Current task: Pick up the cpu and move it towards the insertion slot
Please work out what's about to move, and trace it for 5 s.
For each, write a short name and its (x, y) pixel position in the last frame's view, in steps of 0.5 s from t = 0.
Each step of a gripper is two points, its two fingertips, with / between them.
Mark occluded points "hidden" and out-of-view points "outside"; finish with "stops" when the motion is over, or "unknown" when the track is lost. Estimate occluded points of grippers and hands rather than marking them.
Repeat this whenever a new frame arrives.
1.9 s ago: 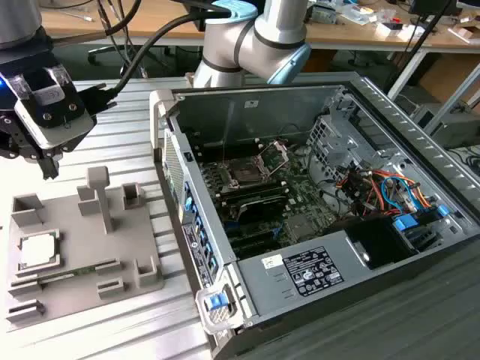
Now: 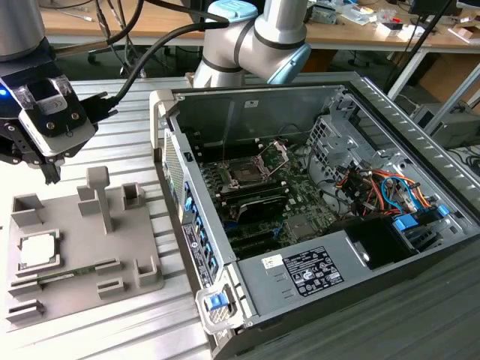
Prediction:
gripper: (61, 178)/(61, 178) (62, 180)/(61, 180) (62, 181)/(62, 181) (63, 182)/(62, 182) (63, 183)/(63, 183) (63, 184)/(63, 184) (64, 185)/(64, 186) (65, 187)/(64, 187) stops

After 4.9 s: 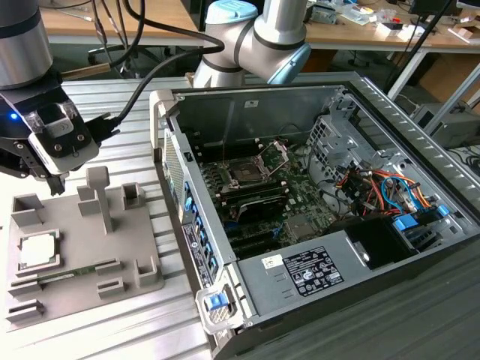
gripper: (66, 190)/(65, 190) (66, 191)/(66, 191) (67, 192)/(66, 192) (67, 193)/(67, 193) (67, 194)/(66, 195) (63, 196)/(63, 196) (62, 198)/(61, 198) (62, 199)/(61, 200) stops

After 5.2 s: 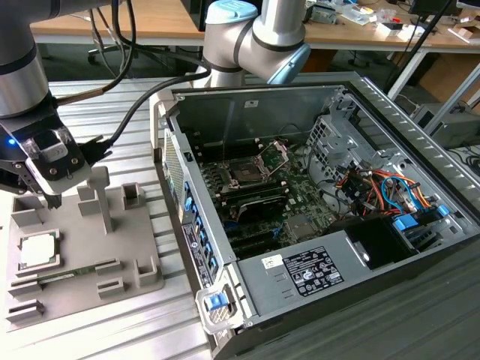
gripper: (63, 203)/(62, 204) (63, 204)/(62, 204) (63, 205)/(63, 205) (63, 206)/(63, 206) (64, 207)/(63, 207) (64, 208)/(63, 208) (64, 209)/(64, 209) (64, 210)/(64, 210) stops

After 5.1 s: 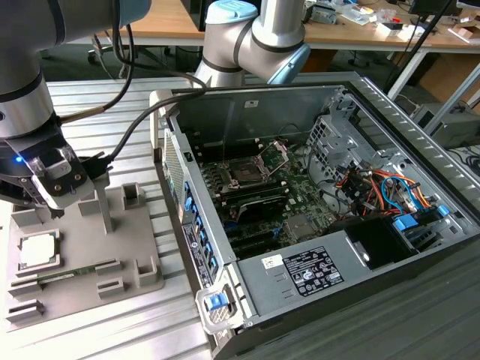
gripper: (65, 213)/(65, 213) (66, 214)/(65, 214) (66, 214)/(65, 215) (66, 215)/(66, 215) (66, 216)/(66, 216) (67, 217)/(66, 217) (67, 217)/(66, 218) (67, 218)/(67, 218) (67, 219)/(67, 219) (62, 221)/(61, 221) (56, 223)/(56, 223)

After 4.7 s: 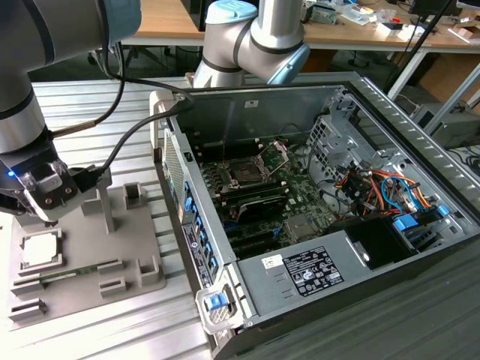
gripper: (59, 222)/(59, 222) (55, 223)/(55, 223) (53, 225)/(53, 225) (53, 226)/(52, 227) (52, 228)/(51, 228) (51, 229)/(51, 229) (51, 229)/(51, 229) (51, 230)/(51, 230) stops

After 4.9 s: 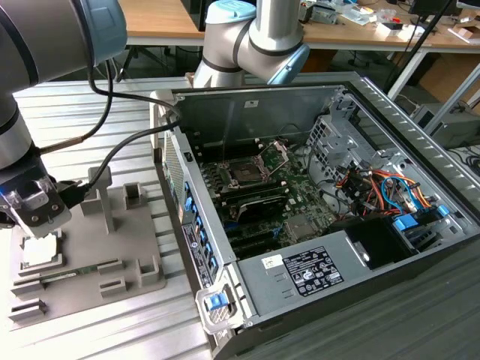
gripper: (50, 233)/(50, 233) (50, 234)/(50, 234) (50, 235)/(49, 235) (49, 237)/(48, 237) (48, 240)/(48, 240) (49, 242)/(48, 243) (49, 245)/(49, 245) stops

